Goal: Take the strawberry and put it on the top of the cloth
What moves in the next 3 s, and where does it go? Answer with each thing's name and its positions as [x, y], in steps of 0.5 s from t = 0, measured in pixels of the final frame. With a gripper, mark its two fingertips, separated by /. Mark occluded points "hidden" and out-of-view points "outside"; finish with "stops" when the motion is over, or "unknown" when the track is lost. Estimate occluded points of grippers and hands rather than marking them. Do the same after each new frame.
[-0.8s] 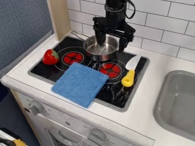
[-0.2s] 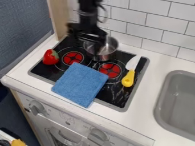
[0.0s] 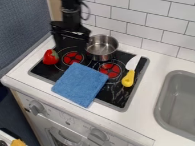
red toy strawberry: [51, 57] [53, 58] [57, 59] [70, 53] [78, 56] [80, 70] [81, 72]
black robot gripper: [59, 48]/[81, 54] [49, 53]/[68, 59] [50, 59]/[69, 64] [62, 52]/[81, 58] [71, 54]/[89, 61] [74, 67]/[91, 75] [75, 65]/[94, 73]

